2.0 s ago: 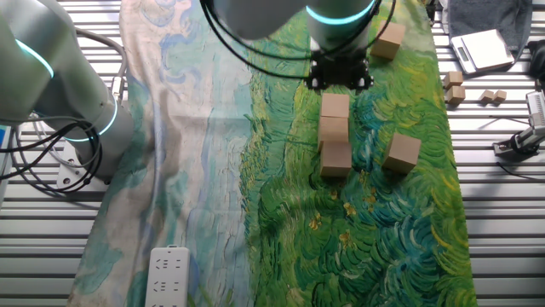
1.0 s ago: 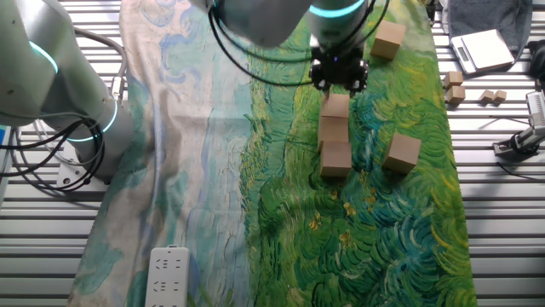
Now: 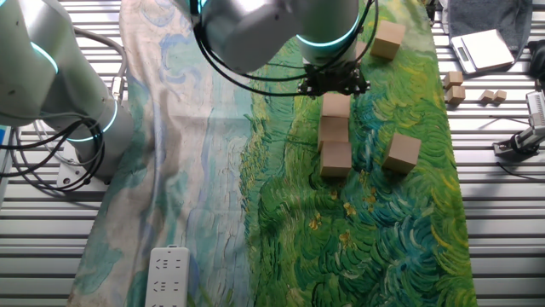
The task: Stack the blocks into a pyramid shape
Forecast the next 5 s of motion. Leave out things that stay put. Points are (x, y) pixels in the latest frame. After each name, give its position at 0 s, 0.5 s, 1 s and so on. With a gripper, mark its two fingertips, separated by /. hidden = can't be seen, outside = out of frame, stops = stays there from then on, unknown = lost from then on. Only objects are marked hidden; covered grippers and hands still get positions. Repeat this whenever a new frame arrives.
gripper: (317, 96)/(352, 95) (310, 97)/(353, 96) (314, 99)/(349, 98) (309, 99)/(352, 97) (309, 101)/(351, 99) (307, 101)/(349, 100) (306, 102)/(348, 100) (310, 99)/(353, 97) (308, 78)/(351, 81) (336, 66)/(363, 71) (352, 64)/(354, 65)

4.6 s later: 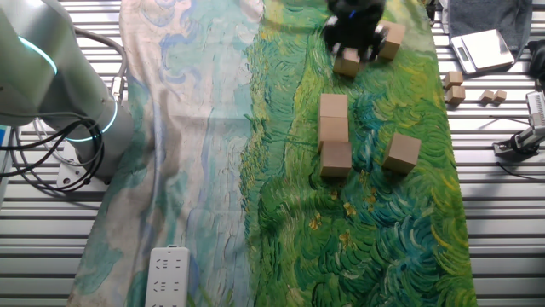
gripper: (341, 63)/(364, 67) (353, 64)/(353, 64) (353, 65)/(353, 65) (353, 65)/(353, 65) (353, 65)/(353, 65) (358, 52)/(358, 52) (364, 31)/(364, 31) (363, 32)/(366, 33) (351, 38)/(371, 42) (334, 39)/(373, 46) (333, 46)/(372, 52)

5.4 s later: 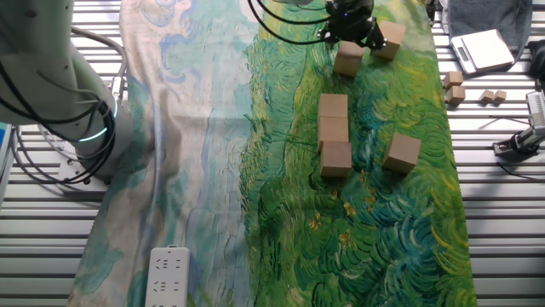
wooden cube block: (349, 56) (350, 56) (351, 56) (349, 60) (346, 66) (343, 72) (337, 81) (328, 90) stops
gripper: (332, 48)/(371, 54) (336, 49)/(369, 56) (341, 51)/(363, 56) (345, 45)/(368, 50) (342, 46)/(367, 50) (333, 61)/(360, 62) (320, 82)/(348, 82) (314, 85)/(342, 86) stops

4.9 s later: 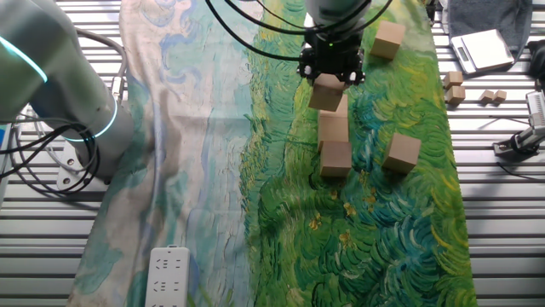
wooden cube block: (327, 91) (328, 92) (325, 107) (335, 125) (341, 133) stops
gripper: (315, 83)/(342, 88) (316, 84)/(343, 89) (312, 100)/(340, 102) (320, 118)/(348, 118) (326, 126)/(354, 126) stops

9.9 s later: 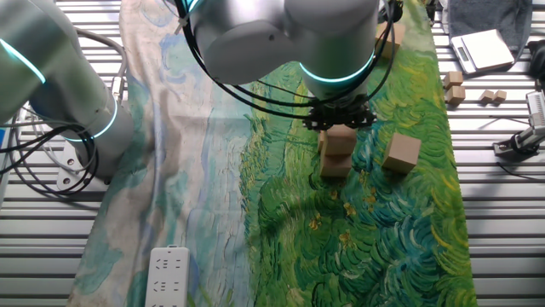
gripper: (322, 130)/(354, 128) (318, 128)/(356, 126) (315, 123)/(354, 122) (311, 103)/(351, 105) (317, 79)/(350, 87) (330, 59)/(335, 61) (332, 57)/(332, 57) stops

